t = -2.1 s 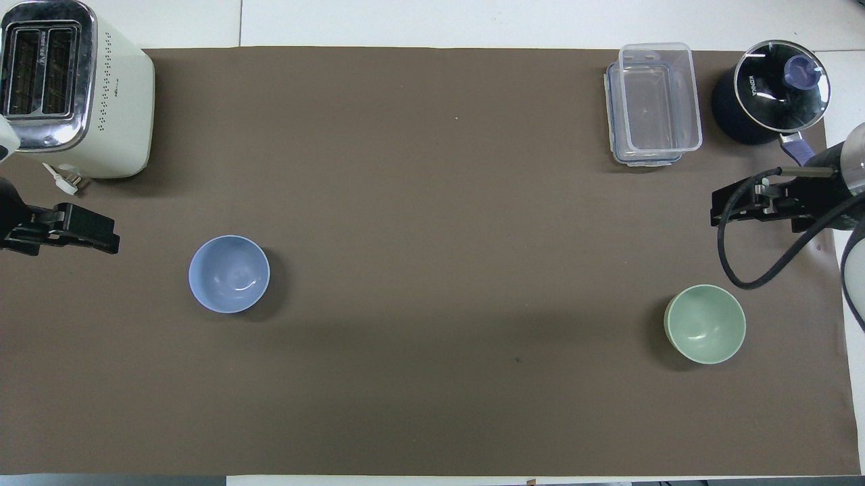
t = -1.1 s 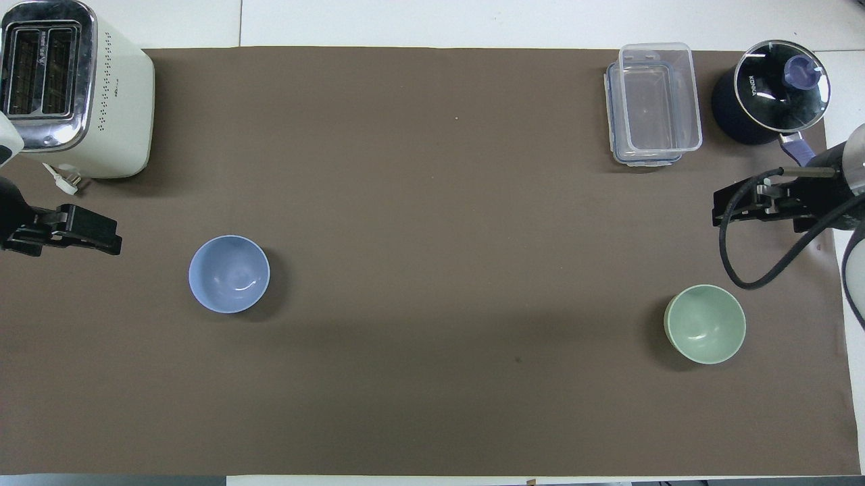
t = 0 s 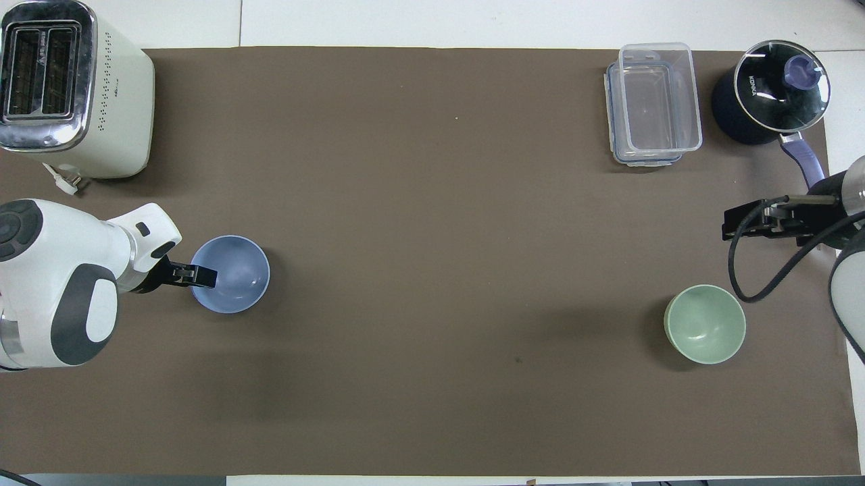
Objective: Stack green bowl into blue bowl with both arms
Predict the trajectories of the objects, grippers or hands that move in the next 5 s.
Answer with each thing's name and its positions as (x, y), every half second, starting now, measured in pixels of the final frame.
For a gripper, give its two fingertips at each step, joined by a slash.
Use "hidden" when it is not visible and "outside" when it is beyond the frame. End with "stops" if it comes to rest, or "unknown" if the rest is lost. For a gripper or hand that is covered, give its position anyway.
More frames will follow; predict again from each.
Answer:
blue bowl: (230, 274) (230, 277) (240, 269) (330, 249) (432, 280) stops
green bowl: (705, 324) (705, 324) (705, 324) (705, 324) (705, 324) (705, 323) (696, 310) (635, 291) (524, 280) (432, 270) (421, 286)
robot's left gripper: (207, 279)/(159, 275) (204, 280)/(179, 277) (191, 273)/(189, 273) (303, 245)/(301, 245) (398, 290)/(396, 290) (407, 285)/(387, 289) (299, 223)/(243, 238) (124, 224)/(54, 229) (130, 229)/(57, 231) (130, 229)/(58, 231) (121, 227)/(49, 231)
robot's right gripper: (798, 237)/(728, 233) (772, 286)/(713, 283) (770, 310)/(717, 310) (767, 321)/(717, 323) (761, 320)/(713, 322) (744, 320)/(722, 321) (742, 313)/(740, 313) (673, 284)/(670, 284) (543, 275)/(541, 275) (471, 266)/(468, 266) (459, 284)/(457, 284)

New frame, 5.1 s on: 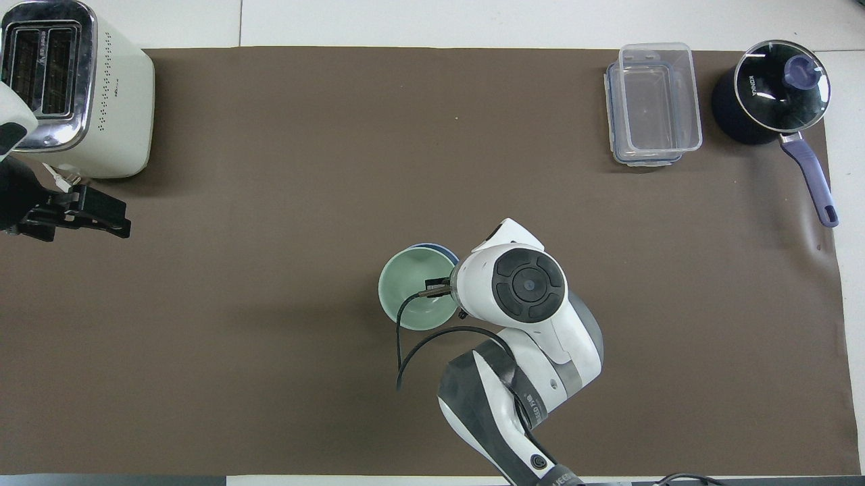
robot's right gripper: (460, 283)/(458, 283) (466, 286)/(464, 286) (464, 280)/(461, 280) (464, 280)/(461, 280) (470, 273)/(454, 275) (569, 250)/(514, 251) (681, 240)/(625, 233) (748, 226)/(684, 216) (779, 203)/(707, 195) (798, 209)/(722, 201) (801, 216)/(724, 209)

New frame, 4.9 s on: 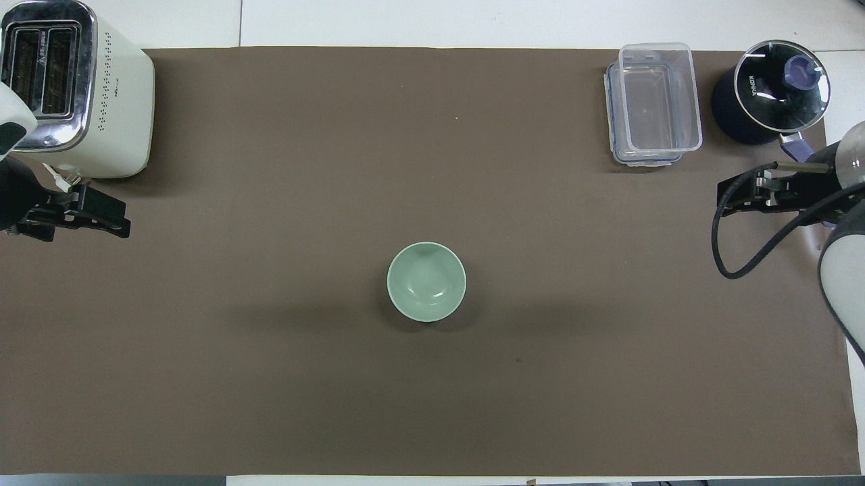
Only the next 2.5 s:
robot's right gripper: (801, 216)/(724, 208) (798, 214)/(722, 206) (801, 216)/(725, 208) (818, 220)/(742, 213) (823, 221)/(746, 214) (813, 220)/(735, 216)

